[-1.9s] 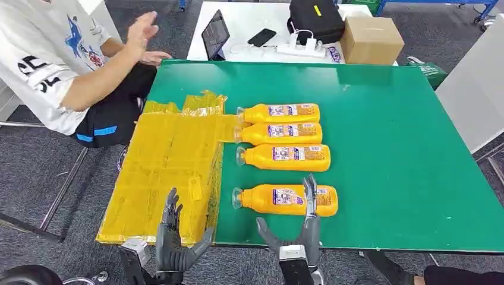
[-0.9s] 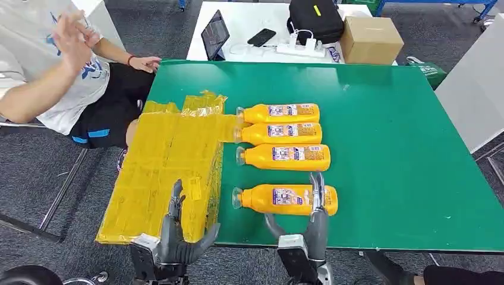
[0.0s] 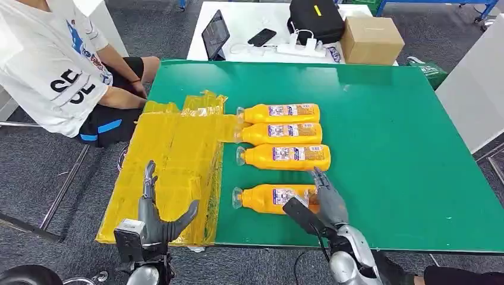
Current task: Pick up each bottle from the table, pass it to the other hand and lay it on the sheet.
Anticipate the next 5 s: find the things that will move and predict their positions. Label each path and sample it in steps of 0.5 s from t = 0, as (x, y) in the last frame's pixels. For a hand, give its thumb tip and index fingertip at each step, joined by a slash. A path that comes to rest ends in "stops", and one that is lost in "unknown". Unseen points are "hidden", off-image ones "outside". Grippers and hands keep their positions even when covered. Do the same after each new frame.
orange detergent bottle: (287, 200) (285, 191) (284, 189) (284, 186) (277, 186) (274, 159) (302, 135) (266, 164) (228, 188) (206, 202) (205, 205)
orange detergent bottle: (285, 157) (285, 157) (285, 157) (285, 157) (285, 157) (285, 157) (285, 157) (292, 160) (301, 183) (307, 200) (307, 199)
left robot hand: (196, 202)/(152, 161) (198, 198)/(155, 158) (201, 200)/(160, 159) (204, 201)/(165, 161) (206, 202)/(169, 162) (206, 202)/(167, 163) (207, 200)/(169, 163) (220, 209)/(198, 159) (221, 214)/(205, 159) (220, 214)/(205, 164) (221, 213)/(208, 171)
right robot hand: (292, 206)/(314, 168) (289, 202)/(306, 161) (288, 201)/(302, 166) (287, 201)/(298, 171) (283, 202)/(290, 175) (281, 185)/(295, 152) (300, 167)/(330, 133) (268, 194)/(293, 160) (237, 219)/(253, 180) (219, 233)/(230, 190) (218, 233)/(226, 192)
human hand (person's right) on the left: (150, 98)/(154, 102) (147, 96)/(150, 101) outside outside outside outside (116, 47)/(124, 52) (216, 123)/(224, 133) (253, 168)/(259, 179) (190, 135)/(191, 144) (99, 89)/(97, 94)
human hand (person's left) on the right: (144, 94)/(149, 98) outside outside outside outside outside (155, 67)/(165, 59) (158, 63)/(171, 58) stops

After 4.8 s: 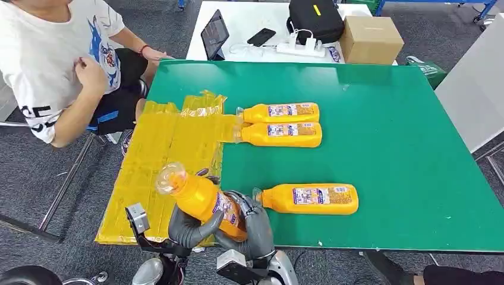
orange detergent bottle: (206, 204) (205, 205) (184, 180) (162, 155) (153, 139) (158, 151) (158, 167) (159, 173) stops
left robot hand: (221, 213)/(207, 169) (220, 213)/(209, 172) (202, 190)/(187, 148) (183, 167)/(166, 124) (169, 157)/(169, 114) (168, 170)/(184, 136) (165, 181)/(183, 154) (167, 187)/(182, 158) (171, 184)/(175, 151) (174, 176)/(164, 139) (149, 158)/(105, 127)
right robot hand: (218, 233)/(227, 191) (217, 234)/(224, 194) (239, 227)/(251, 173) (261, 219)/(278, 152) (280, 208)/(302, 132) (284, 201)/(309, 126) (281, 202)/(300, 130) (276, 204)/(289, 137) (274, 206)/(284, 142) (273, 209)/(282, 145) (274, 205)/(289, 150)
human hand (person's right) on the left: (82, 58)/(78, 62) (124, 135)/(124, 142) outside outside outside (79, 123)/(83, 128) (79, 123)/(83, 129) (83, 123)/(87, 129) (94, 124)/(95, 133) (108, 126)/(106, 140) (123, 137)/(115, 156)
human hand (person's left) on the right: (160, 61)/(175, 58) (159, 61)/(174, 58) (155, 70)/(166, 69) (151, 78)/(157, 80) (144, 84)/(148, 89) (140, 87)/(146, 91) (137, 87)/(145, 93) (135, 87)/(145, 94) (134, 88)/(145, 96) (132, 89)/(145, 98) (137, 84)/(146, 91)

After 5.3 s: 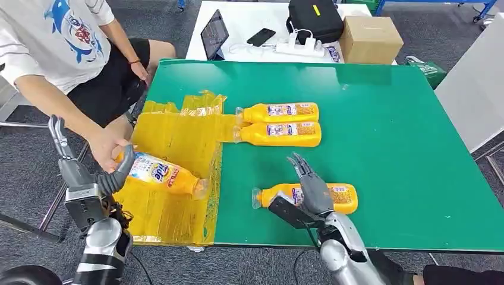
orange detergent bottle: (159, 173) (168, 141) (177, 108) (179, 102) stops
orange detergent bottle: (307, 199) (307, 195) (307, 190) (299, 180) (295, 169) (299, 157) (303, 144) (305, 140) (291, 149) (218, 188) (211, 196)
orange detergent bottle: (280, 134) (280, 134) (280, 134) (280, 134) (280, 134) (280, 134) (280, 134) (280, 134) (284, 144) (307, 196) (308, 200)
left robot hand: (129, 146)/(61, 119) (146, 154)/(88, 123) (163, 161)/(114, 127) (174, 163)/(127, 128) (179, 164)/(133, 130) (178, 167)/(133, 136) (177, 170)/(134, 142) (180, 173)/(139, 144) (188, 180)/(154, 149) (217, 208)/(197, 172) (219, 214)/(209, 173)
right robot hand: (274, 202)/(295, 154) (301, 207)/(315, 160) (328, 212)/(336, 167) (324, 207)/(331, 167) (314, 200)/(327, 164) (311, 194)/(332, 159) (308, 187)/(338, 155) (307, 185)/(341, 154) (296, 192)/(328, 160) (241, 223)/(257, 181) (233, 230)/(248, 188)
human hand (person's right) on the left: (131, 145)/(120, 166) (140, 121)/(134, 142) (148, 98)/(148, 117) (138, 109)/(138, 130) (128, 122)/(128, 144) (124, 122)/(126, 145) (120, 123)/(124, 147) (167, 119)/(173, 140) (236, 123)/(243, 141) (260, 178)/(265, 191) (259, 170)/(259, 189)

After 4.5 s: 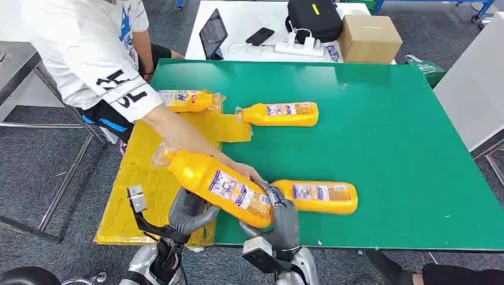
orange detergent bottle: (218, 188) (211, 196) (204, 204) (203, 205) (203, 205) (180, 179) (140, 135) (152, 142) (165, 148) (159, 161) (160, 168)
left robot hand: (217, 208)/(197, 172) (219, 214)/(209, 173) (220, 220)/(220, 175) (222, 221)/(218, 180) (222, 221)/(217, 180) (202, 191)/(192, 158) (168, 142)/(150, 120) (168, 154)/(166, 127) (169, 166)/(183, 133) (162, 177)/(177, 148) (163, 182)/(178, 150)
right robot hand: (241, 223)/(257, 181) (233, 230)/(248, 188) (226, 238)/(239, 195) (224, 239)/(237, 198) (224, 239)/(236, 198) (236, 222)/(251, 178) (257, 195)/(276, 145) (274, 198)/(296, 133) (291, 202)/(316, 121) (288, 199)/(309, 120) (284, 199)/(300, 123)
human hand (person's right) on the left: (260, 178)/(265, 191) (259, 170)/(259, 189) (259, 163)/(253, 187) (158, 53)/(173, 61) (120, 56)/(125, 60) (107, 86)/(107, 93) (90, 117)/(94, 123) (88, 117)/(91, 122) (87, 117)/(88, 122) (87, 125)/(89, 133) (100, 135)/(100, 144)
human hand (person's left) on the right: (145, 79)/(150, 82) outside outside outside (142, 82)/(146, 88) (142, 83)/(147, 88) (142, 85)/(147, 88) (139, 85)/(147, 88) (137, 86)/(146, 88) (139, 86)/(147, 88) (141, 86)/(149, 88)

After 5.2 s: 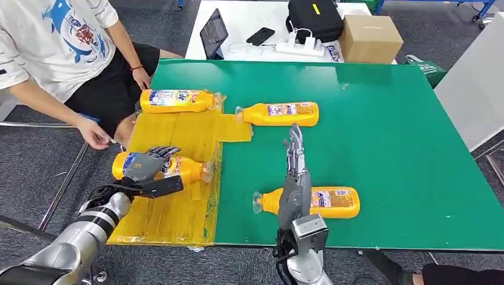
orange detergent bottle: (161, 169) (161, 168) (161, 166) (169, 129) (172, 118) stops
orange detergent bottle: (308, 202) (308, 202) (308, 202) (308, 202) (312, 197) (313, 194) (313, 194) (307, 194) (295, 182) (290, 172) (294, 134)
left robot hand: (164, 183)/(180, 149) (164, 167)/(159, 136) (140, 135)/(99, 107) (139, 155)/(86, 130) (141, 165)/(85, 140) (145, 166)/(91, 141) (150, 166)/(98, 141) (160, 166)/(113, 140) (171, 168)/(125, 137) (177, 171)/(134, 142) (193, 182)/(162, 152)
right robot hand: (282, 200)/(295, 124) (269, 198)/(285, 131) (242, 193)/(263, 139) (275, 196)/(295, 152) (289, 207)/(305, 161) (301, 209)/(310, 161) (326, 213)/(331, 165) (333, 217)/(337, 172) (317, 207)/(319, 172) (308, 201)/(317, 167) (303, 174)/(330, 137)
human hand (person's right) on the left: (108, 138)/(107, 146) (122, 132)/(113, 147) (127, 139)/(122, 152) (138, 110)/(135, 123) (122, 97)/(122, 108) (125, 89)/(131, 98) (123, 94)/(129, 100) (141, 87)/(146, 95) (138, 86)/(143, 92) outside outside
human hand (person's left) on the right: (142, 87)/(150, 88) (142, 84)/(149, 86) (140, 78)/(148, 81) (140, 76)/(147, 80) (135, 66)/(143, 64) outside outside outside outside (143, 76)/(150, 79) (144, 76)/(150, 80)

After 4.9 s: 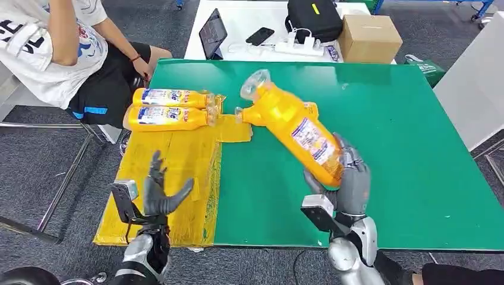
orange detergent bottle: (298, 131) (278, 146) (258, 160) (218, 188) (195, 204) (193, 206) (192, 207) (183, 192) (172, 174) (163, 156) (161, 161)
orange detergent bottle: (279, 114) (279, 114) (279, 114) (287, 126) (295, 157) (301, 194) (302, 201) stops
left robot hand: (191, 179)/(158, 151) (200, 192)/(179, 153) (208, 204)/(199, 155) (210, 213)/(207, 158) (208, 217)/(208, 163) (207, 219)/(209, 170) (206, 219)/(202, 180) (203, 201)/(190, 168) (190, 185)/(182, 152) (174, 171)/(174, 136) (164, 176)/(180, 146)
right robot hand: (306, 172)/(335, 135) (288, 186)/(313, 148) (269, 200)/(292, 162) (232, 225)/(249, 185) (211, 239)/(223, 198) (208, 240)/(219, 200) (207, 240)/(219, 195) (209, 226)/(230, 176) (236, 213)/(261, 154) (270, 201)/(297, 132) (309, 194)/(339, 116)
human hand (person's right) on the left: outside outside (233, 106)/(251, 97) (260, 124)/(267, 130) (276, 158)/(276, 172) (275, 194)/(274, 207) (220, 113)/(226, 125) (135, 80)/(139, 90) (120, 79)/(123, 88) (125, 81)/(126, 90) (128, 82)/(128, 91)

